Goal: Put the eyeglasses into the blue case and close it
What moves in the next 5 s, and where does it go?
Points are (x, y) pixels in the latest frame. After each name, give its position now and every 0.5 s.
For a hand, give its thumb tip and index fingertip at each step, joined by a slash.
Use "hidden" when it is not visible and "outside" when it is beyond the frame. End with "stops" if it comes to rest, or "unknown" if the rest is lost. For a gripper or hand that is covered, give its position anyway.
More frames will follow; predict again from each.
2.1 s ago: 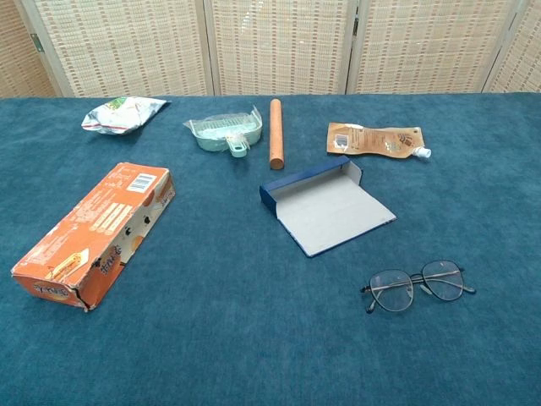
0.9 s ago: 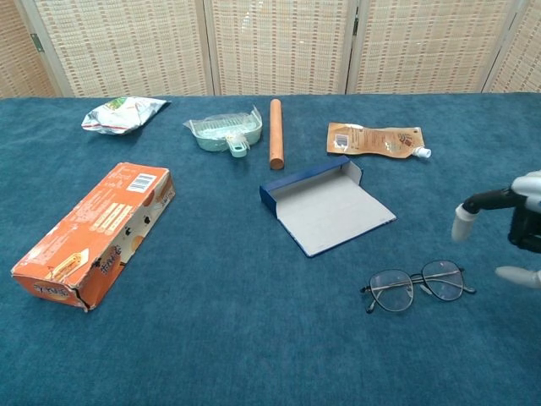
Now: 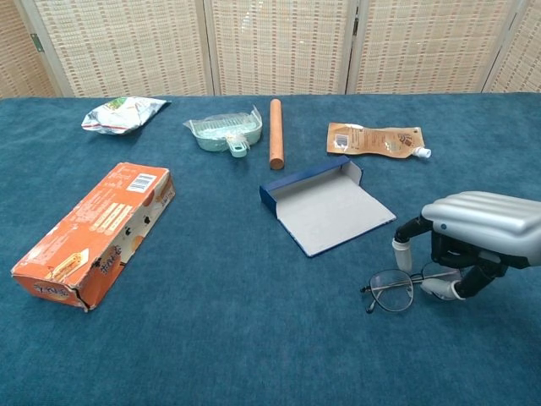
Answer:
black-framed eyeglasses: (418, 286) (420, 283) (391, 223) (341, 207) (326, 206) (324, 204) (316, 197) (311, 192) stops
right robot hand: (423, 283)/(407, 269) (418, 277)/(417, 271) (391, 218)/(391, 211) (343, 202)/(341, 196) (325, 199)/(287, 148) (337, 217)/(294, 152) (324, 201)/(286, 143) (327, 194)/(291, 145) (352, 200)/(322, 162) (389, 223)/(365, 190) (381, 227)/(359, 196)

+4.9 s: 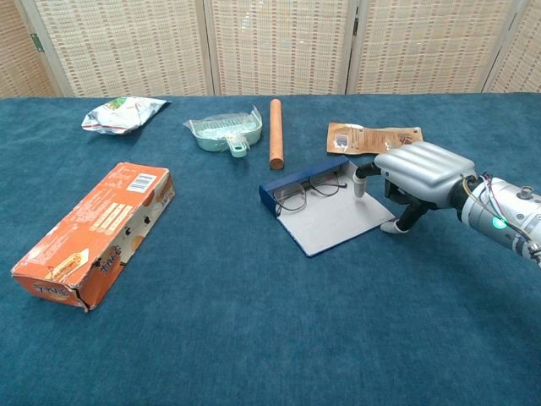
black-framed eyeglasses: (309, 191) (308, 190) (292, 184) (292, 185) (325, 208) (335, 221) hidden hidden hidden hidden hidden
blue glasses case: (325, 205) (324, 204) (307, 191) (303, 189) (335, 211) (342, 223) (324, 220) (311, 213) stops
right robot hand: (381, 227)/(359, 195) (379, 227)/(356, 199) (358, 206)/(341, 189) (334, 196)/(328, 190) (373, 209)/(367, 203) (377, 209)/(371, 204) (346, 198)/(325, 185) (318, 188)/(288, 167) (318, 187)/(282, 157) (335, 213)/(295, 175) (331, 219)/(302, 190)

